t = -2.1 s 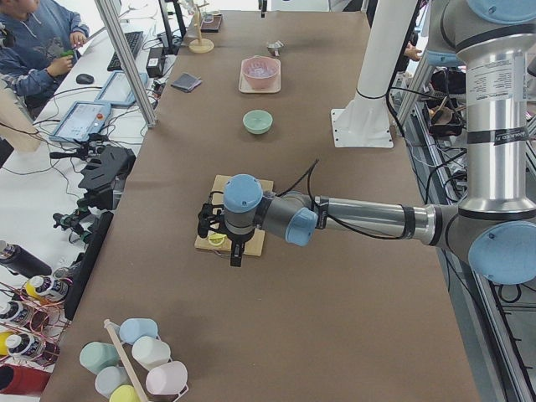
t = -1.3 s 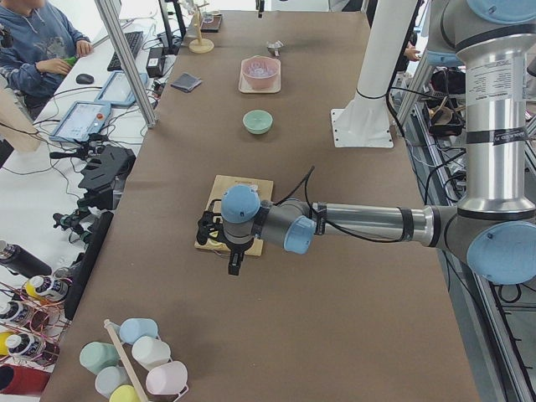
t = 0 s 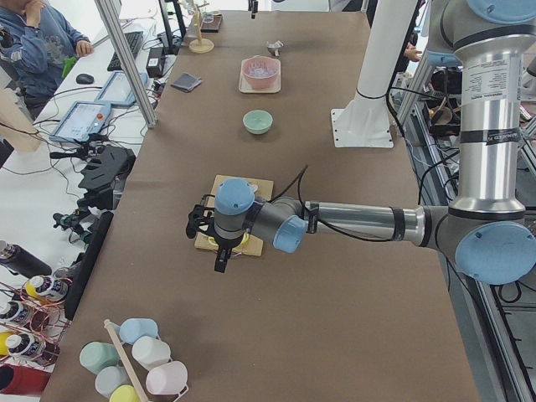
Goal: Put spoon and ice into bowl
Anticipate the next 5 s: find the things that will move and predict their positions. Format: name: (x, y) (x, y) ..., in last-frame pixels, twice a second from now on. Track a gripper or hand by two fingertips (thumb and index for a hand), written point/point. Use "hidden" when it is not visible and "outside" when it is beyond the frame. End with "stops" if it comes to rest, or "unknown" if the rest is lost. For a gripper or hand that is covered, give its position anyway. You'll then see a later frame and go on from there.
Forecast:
white spoon: hidden hidden hidden (240, 194) (240, 194) (240, 190) (240, 181) (240, 171) (243, 133) (247, 126) (250, 122)
left gripper: (216, 271)/(222, 272) (221, 249)/(226, 250) (225, 227)/(230, 228) (230, 208)/(235, 209) (234, 202)/(239, 202) (236, 194)/(241, 194) (236, 185)/(241, 185) (235, 176)/(240, 175) (239, 136)/(243, 135) (243, 128)/(247, 127) (246, 123)/(250, 123)
right gripper: (251, 18)/(255, 18) (249, 28)/(253, 29) (247, 38)/(250, 39) (246, 48)/(249, 49) (249, 58)/(252, 58) (251, 62)/(254, 62) stops
human hand on the left: (39, 5)/(44, 4) (56, 19)/(62, 20) (73, 33)/(80, 37) (87, 44)/(95, 49) stops

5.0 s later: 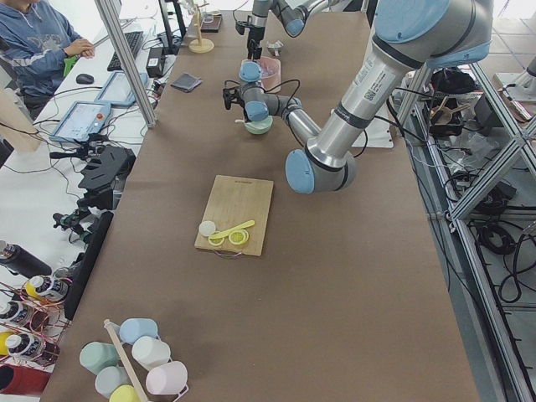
clear ice cube: hidden hidden hidden (263, 71) (261, 68) (259, 75) (258, 91) (257, 107) (258, 116) (258, 125) (258, 126)
left gripper: (246, 123)/(250, 123) (246, 125)/(251, 125) (245, 127)/(251, 127) (245, 128)/(250, 128) (243, 128)/(248, 128) (237, 132)/(242, 132) (226, 140)/(231, 140) (215, 149)/(219, 149) (208, 173)/(213, 173) (202, 197)/(207, 198) (207, 258)/(213, 260)
right gripper: (251, 64)/(255, 64) (257, 67)/(261, 67) (259, 70)/(263, 70) (261, 72)/(265, 72) (259, 69)/(262, 69) (257, 75)/(261, 75) (256, 91)/(260, 91) (255, 106)/(259, 107) (252, 75)/(255, 75) (249, 43)/(252, 43) outside

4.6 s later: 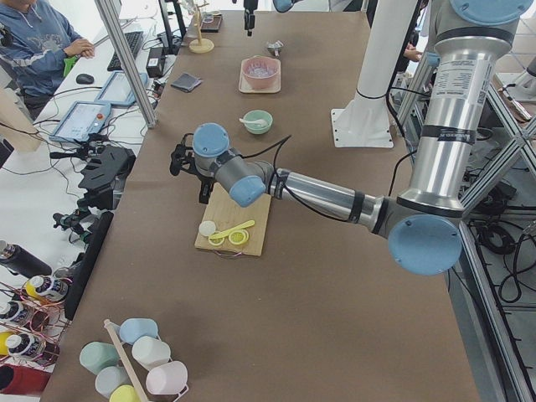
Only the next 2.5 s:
left gripper: (200, 203)/(206, 203) (209, 275)/(215, 276) (218, 286)/(224, 287) (226, 289)/(232, 290) (232, 290)/(238, 291) (233, 287)/(239, 288)
human hand on the left: (87, 44)/(95, 49) (87, 44)/(95, 49) (86, 44)/(94, 49) (85, 43)/(93, 48) (81, 47)/(88, 51) (70, 60)/(76, 64)

